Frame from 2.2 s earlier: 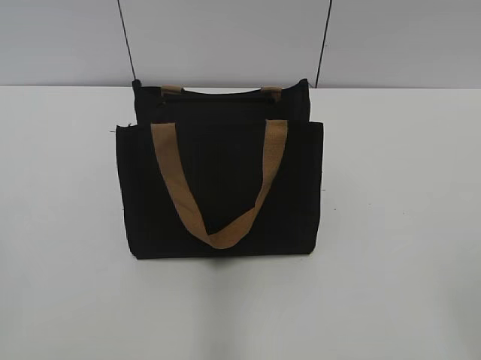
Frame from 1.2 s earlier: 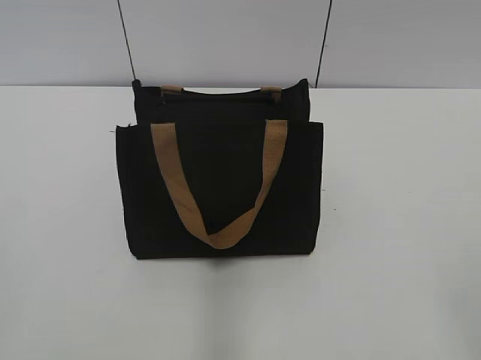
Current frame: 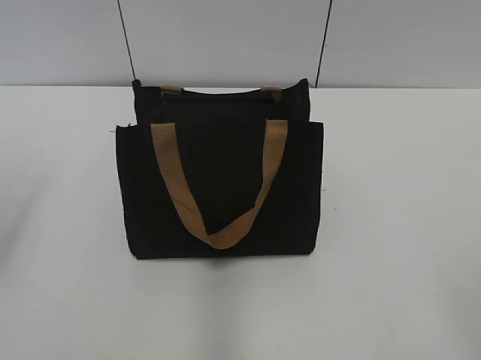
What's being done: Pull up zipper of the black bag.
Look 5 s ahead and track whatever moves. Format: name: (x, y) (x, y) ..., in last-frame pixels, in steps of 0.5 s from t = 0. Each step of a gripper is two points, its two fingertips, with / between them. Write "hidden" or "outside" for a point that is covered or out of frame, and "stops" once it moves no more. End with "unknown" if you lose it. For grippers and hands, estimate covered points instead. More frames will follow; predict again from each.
metal zipper pull: hidden hidden hidden hidden (110, 108) (112, 107) (117, 105) (121, 104) (122, 103) (122, 102) (122, 100)
robot's left gripper: outside (52, 143)/(81, 154) (141, 177)/(155, 194) (167, 173)/(168, 175) (137, 147)/(137, 148) (87, 89)/(88, 90) (94, 89)/(95, 90) (95, 87)/(96, 88) (96, 84)/(97, 85) (93, 57)/(95, 58) (94, 54)/(96, 55)
robot's right gripper: outside outside outside outside outside outside outside outside (330, 122)/(383, 113) (114, 98)/(158, 99) (88, 106)/(127, 108)

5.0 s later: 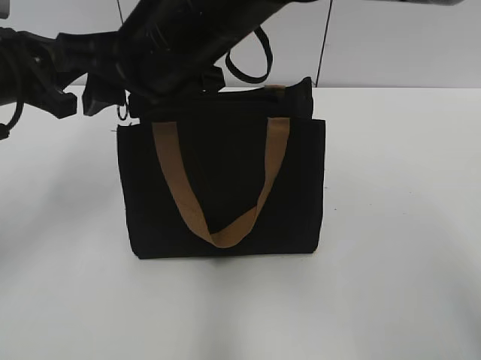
black tote bag with brown handles: (222, 171) (222, 170) (223, 172) (224, 173) (221, 175) (215, 177) (213, 178) (215, 174) stops
metal zipper pull: (122, 100) (122, 98) (120, 99) (141, 97) (147, 87) (153, 93) (192, 102) (264, 93) (277, 96) (275, 102) (274, 109)
robot's left gripper: (94, 54)/(95, 55) (97, 57)/(98, 58) (96, 63)/(98, 64) (108, 119)/(109, 120) (99, 127)/(100, 128) (85, 128)/(86, 129) (67, 131)/(68, 132) (67, 131)/(69, 132) (48, 128)/(85, 137) (39, 118)/(74, 118) (34, 56)/(68, 59)
robot's right gripper: (85, 104)/(125, 107) (96, 105)/(128, 108) (113, 105)/(118, 105) (133, 111)/(133, 111) (158, 96)/(158, 96) (151, 80)/(151, 80) (213, 97)/(213, 97) (297, 84)/(297, 84) (288, 80)/(327, 68) (358, 51)/(406, 29) (463, 175)/outside

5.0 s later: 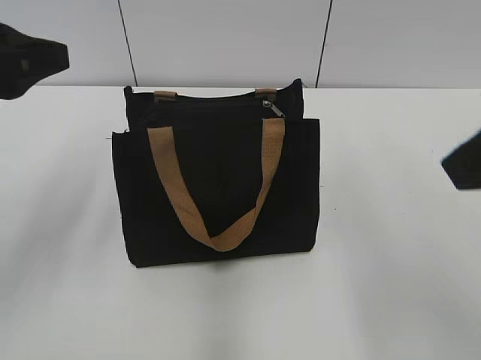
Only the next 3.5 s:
robot's left gripper: (34, 56)/(68, 59) (44, 130)/(81, 141) outside/(5, 218) outside stops
robot's right gripper: (463, 175)/outside outside outside outside stops

